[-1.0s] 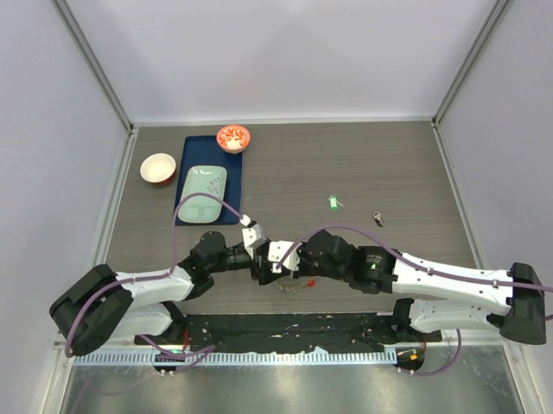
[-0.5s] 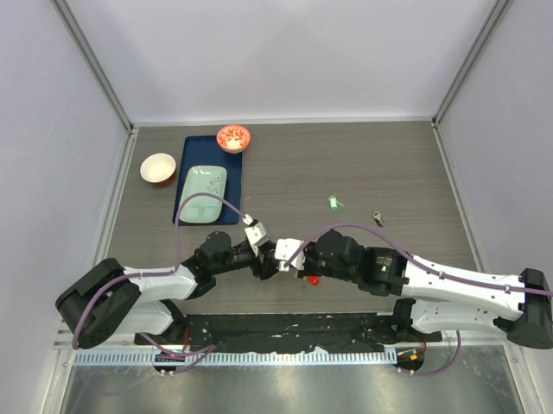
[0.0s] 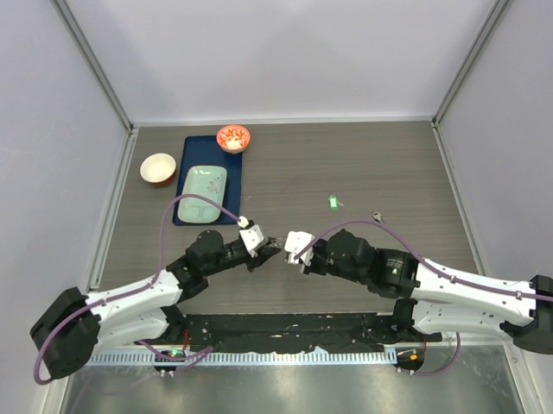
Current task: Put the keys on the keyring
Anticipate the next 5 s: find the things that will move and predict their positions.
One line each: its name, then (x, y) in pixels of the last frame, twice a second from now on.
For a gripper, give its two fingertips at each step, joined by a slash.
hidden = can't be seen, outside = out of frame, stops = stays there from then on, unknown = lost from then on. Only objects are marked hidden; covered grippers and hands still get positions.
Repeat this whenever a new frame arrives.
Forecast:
large metal keyring with small loops: (284, 247) (272, 223) (272, 220) (275, 220) (279, 223) (283, 227) (285, 240) (285, 244) stops
key with black tag: hidden (283, 239) (280, 226) (283, 229) (286, 235) hidden (291, 255) hidden (290, 249) stops
robot's left gripper: (276, 240)/(279, 246) (262, 223)/(266, 229) (263, 222)/(267, 229) (265, 223)/(268, 230) (269, 224)/(273, 230) (270, 227)/(273, 233) (275, 241)/(278, 248) (271, 237)/(287, 259) (220, 201)/(248, 199) (157, 208)/(186, 197) (135, 231)/(163, 221)
robot's right gripper: (296, 251)/(296, 250) (298, 259)/(306, 244) (295, 254)/(308, 235) (286, 249)/(297, 229) (281, 241)/(286, 231) (287, 245)/(289, 241) (307, 239)/(331, 227) (331, 225)/(360, 221) (333, 216)/(365, 213) (372, 194)/(406, 200) (415, 206)/(450, 216)

